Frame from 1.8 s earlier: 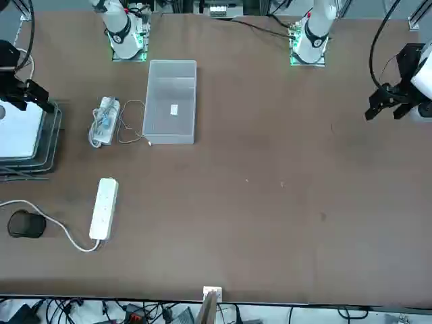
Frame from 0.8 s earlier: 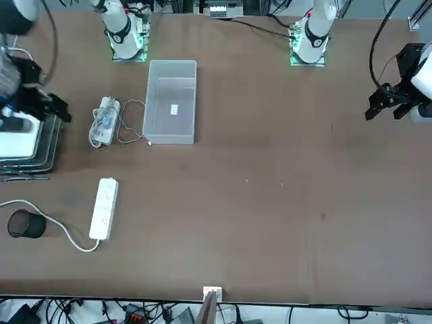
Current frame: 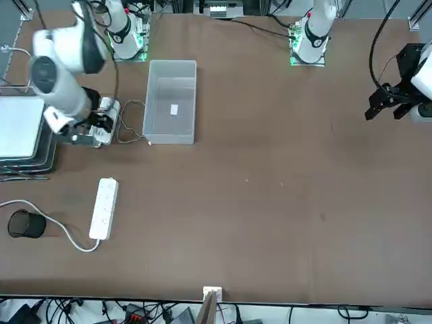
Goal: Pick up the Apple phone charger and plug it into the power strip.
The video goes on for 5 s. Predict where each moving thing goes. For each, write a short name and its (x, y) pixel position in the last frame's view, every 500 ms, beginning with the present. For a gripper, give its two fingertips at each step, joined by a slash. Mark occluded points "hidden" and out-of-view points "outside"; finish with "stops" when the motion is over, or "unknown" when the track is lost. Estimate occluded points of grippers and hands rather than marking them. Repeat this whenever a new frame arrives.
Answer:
light blue phone charger: hidden hidden (106, 122) (106, 122) (106, 122) (106, 122) (106, 122) hidden hidden hidden (102, 136)
left gripper: (111, 132)/(90, 129) (117, 126)/(100, 124) (116, 124)/(99, 122) (115, 124)/(100, 122) (113, 123)/(100, 122) (110, 123)/(101, 122) (110, 123)/(102, 122) (110, 123)/(102, 122) (110, 123)/(102, 121) (110, 122)/(101, 121) (108, 132)/(99, 130)

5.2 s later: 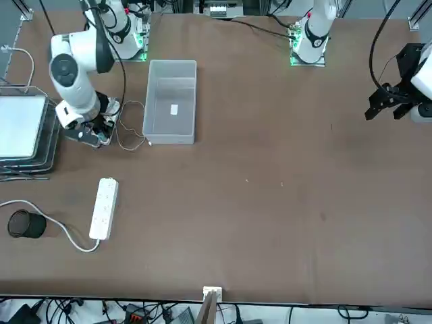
light blue phone charger: (102, 136) (104, 157) (105, 174) (104, 178) (105, 181) stops
left gripper: (107, 136)/(98, 134) (109, 156)/(100, 155) (110, 173)/(100, 172) (110, 178)/(99, 176) (110, 182)/(100, 179) stops

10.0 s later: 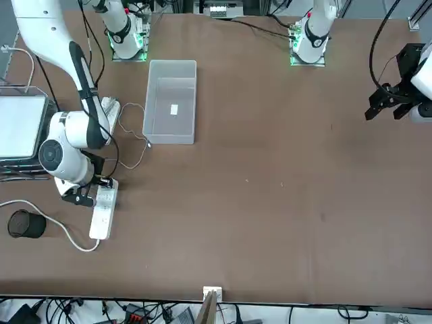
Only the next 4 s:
left gripper: (112, 186)/(100, 184) (112, 186)/(99, 184) (112, 187)/(98, 184) (113, 187)/(96, 184) (104, 176)/(84, 173) (92, 160)/(69, 158) (80, 144)/(53, 142) (72, 129)/(45, 130) (67, 118)/(39, 120)

